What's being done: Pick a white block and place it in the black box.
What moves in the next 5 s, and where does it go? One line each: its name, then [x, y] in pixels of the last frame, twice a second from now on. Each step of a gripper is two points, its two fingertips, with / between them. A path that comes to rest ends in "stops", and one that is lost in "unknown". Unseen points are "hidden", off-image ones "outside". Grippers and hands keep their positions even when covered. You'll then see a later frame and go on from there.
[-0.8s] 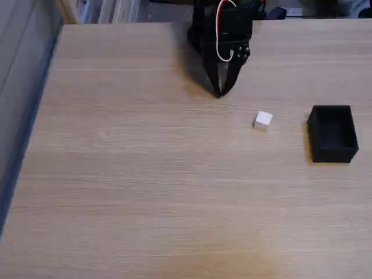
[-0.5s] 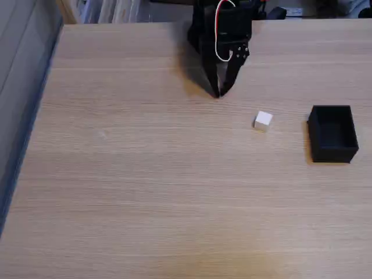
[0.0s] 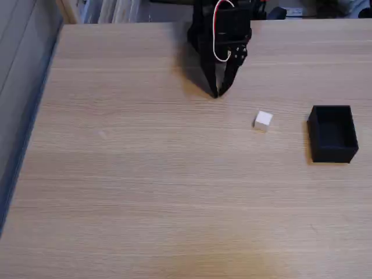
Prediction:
white block: [263, 121] [263, 121] [263, 121] [263, 121] [263, 121] [263, 121] [263, 121] [263, 121] [258, 120] [273, 112] [322, 95]
gripper: [219, 95]/[219, 95] [219, 95]/[219, 95] [219, 95]/[219, 95] [238, 86]/[246, 85] [257, 92]/[281, 92] [254, 108]/[280, 110] [255, 113]/[280, 117] [256, 121]/[280, 126] [253, 122]/[263, 125] [259, 121]/[269, 122] [321, 94]/[332, 90]

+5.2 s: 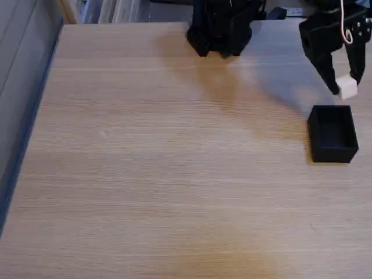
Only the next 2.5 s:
white block: [346, 87] [342, 103] [337, 118] [334, 127] stops
gripper: [339, 96]/[350, 91] [337, 113]/[355, 108] [329, 112]/[334, 110] [267, 102]/[267, 102] [224, 97]/[224, 97] [216, 96]/[216, 96]

